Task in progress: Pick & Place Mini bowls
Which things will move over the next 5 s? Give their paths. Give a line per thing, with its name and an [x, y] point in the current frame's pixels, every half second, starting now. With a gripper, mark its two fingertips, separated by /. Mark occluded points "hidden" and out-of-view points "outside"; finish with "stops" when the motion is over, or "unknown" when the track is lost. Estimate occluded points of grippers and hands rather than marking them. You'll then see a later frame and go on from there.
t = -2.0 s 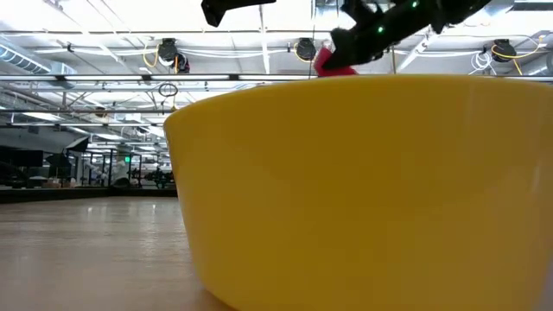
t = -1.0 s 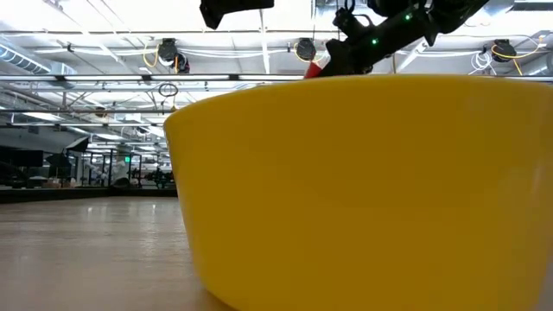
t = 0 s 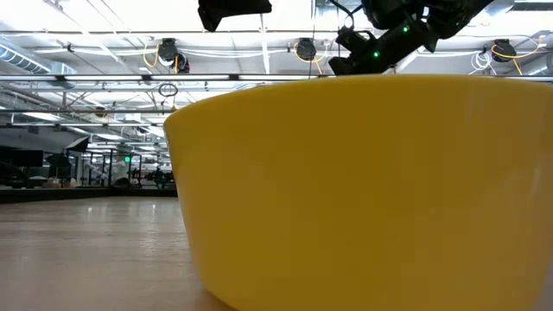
yellow mini bowl: [367, 195] [367, 195] [367, 195] [367, 195] [367, 195] [322, 188] [276, 180] [236, 168] [196, 154] [215, 47] [225, 66]
robot's left gripper: [272, 6]/outside [272, 5]/outside [265, 22]/outside [231, 71]/[192, 47] [223, 76]/[144, 75] [235, 139]/[118, 167] [204, 188]/[147, 205] [191, 203]/[191, 204] [197, 165]/[197, 165] [233, 36]/[233, 36] [245, 52]/[245, 52]
robot's right gripper: [330, 90]/[330, 90] [327, 89]/[329, 89] [325, 47]/[331, 49] outside/[332, 7] outside outside outside/[357, 5] outside outside outside outside/[359, 13]

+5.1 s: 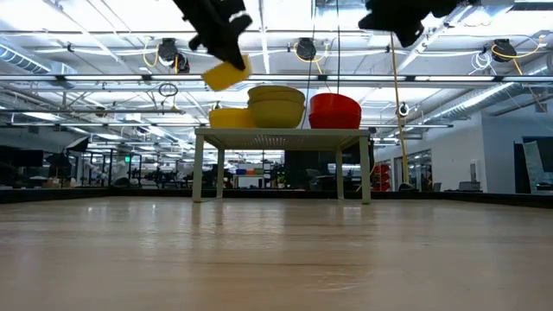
yellow mini bowl: [226, 73] [232, 104] [232, 105] stops
robot's left gripper: [244, 65]/[245, 64] [251, 95]/[251, 95] [249, 98]/[250, 98] [243, 101]/[245, 101] [244, 98]/[250, 98] [229, 54]/[239, 53] [141, 34]/[149, 29] [143, 78]/[149, 70] [138, 112]/[146, 108] [144, 122]/[151, 119] [164, 119]/[170, 116]
robot's right gripper: [369, 6]/[363, 20] [406, 39]/[403, 46] [436, 40]/[427, 48] [439, 51]/[430, 58] [439, 53]/[431, 61] [439, 56]/[430, 64] stops

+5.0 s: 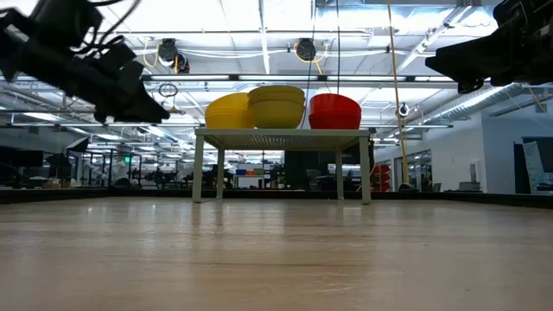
robot's left gripper: [164, 119]/[170, 116] [156, 108]/[161, 103] [150, 89]/[153, 82] [144, 75]/[147, 67] stops

